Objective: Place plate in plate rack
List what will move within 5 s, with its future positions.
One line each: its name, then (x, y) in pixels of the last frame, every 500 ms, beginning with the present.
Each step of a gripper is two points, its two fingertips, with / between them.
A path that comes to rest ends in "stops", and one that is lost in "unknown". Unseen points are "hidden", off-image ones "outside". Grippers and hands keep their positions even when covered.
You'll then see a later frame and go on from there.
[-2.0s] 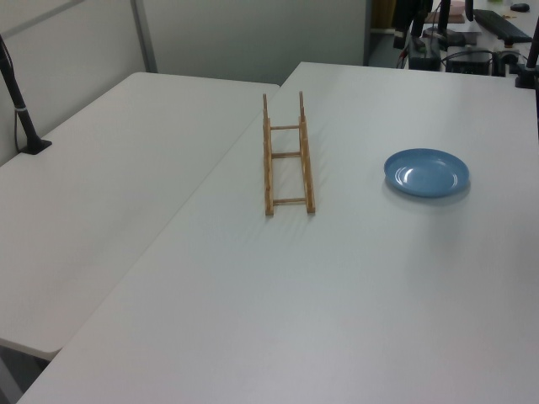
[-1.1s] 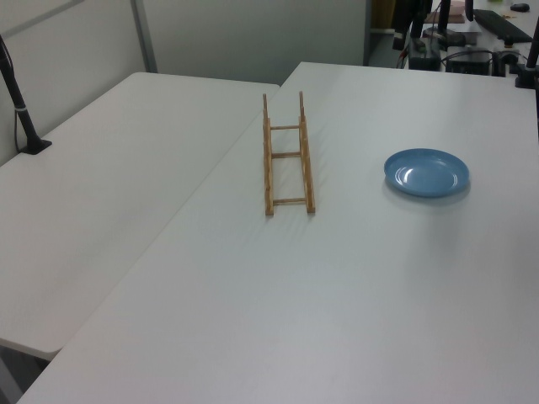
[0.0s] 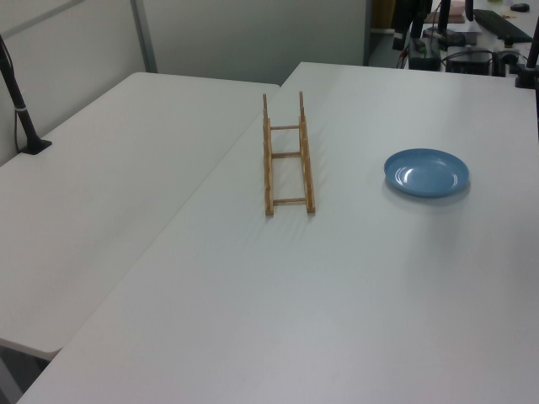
blue plate: (427, 173) (427, 173) (427, 173) (427, 173) (427, 173) (427, 173) (423, 173) (403, 174) (391, 166) (372, 122) (338, 70)
gripper: (414, 38)/(398, 49) (414, 38)/(398, 50) (413, 41)/(411, 55) (418, 65)/(421, 81) (414, 106)/(417, 122) (410, 129)/(412, 145) (411, 145)/(412, 157) (410, 154)/(410, 158) (401, 152)/(400, 154) (383, 98)/(382, 99) (353, 41)/(353, 42)

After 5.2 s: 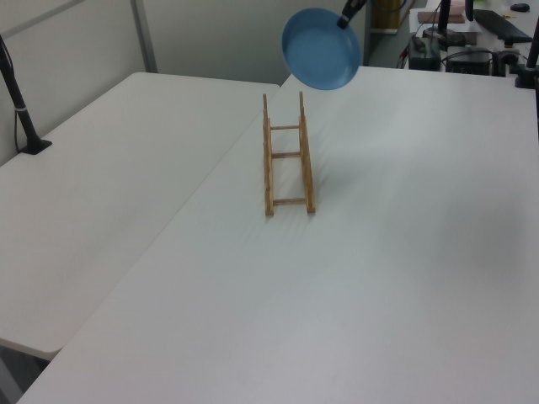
blue plate: (321, 49) (307, 46) (299, 61) (285, 65) (276, 71) (273, 79) (276, 86) (280, 96) (287, 110) stops
gripper: (342, 25)/(341, 26) (336, 21)/(335, 22) (329, 39)/(328, 40) (318, 39)/(316, 40) (306, 52)/(305, 53) (305, 55)/(304, 56) (306, 60)/(305, 61) (310, 69)/(308, 71) (322, 60)/(300, 78) (329, 54)/(297, 63) (362, 55)/(326, 60)

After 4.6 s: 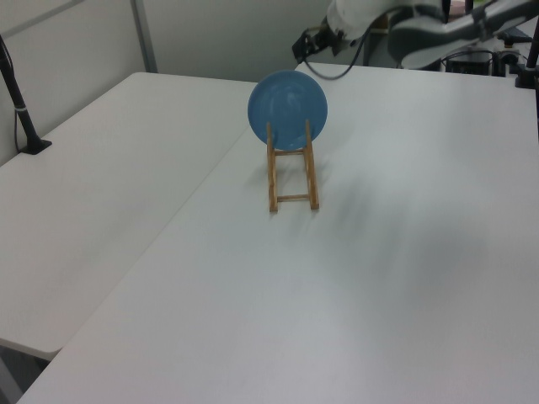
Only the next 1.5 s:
gripper: (332, 53)/(299, 60) (370, 55)/(335, 61) (409, 53)/(377, 61) (406, 43)/(393, 57)

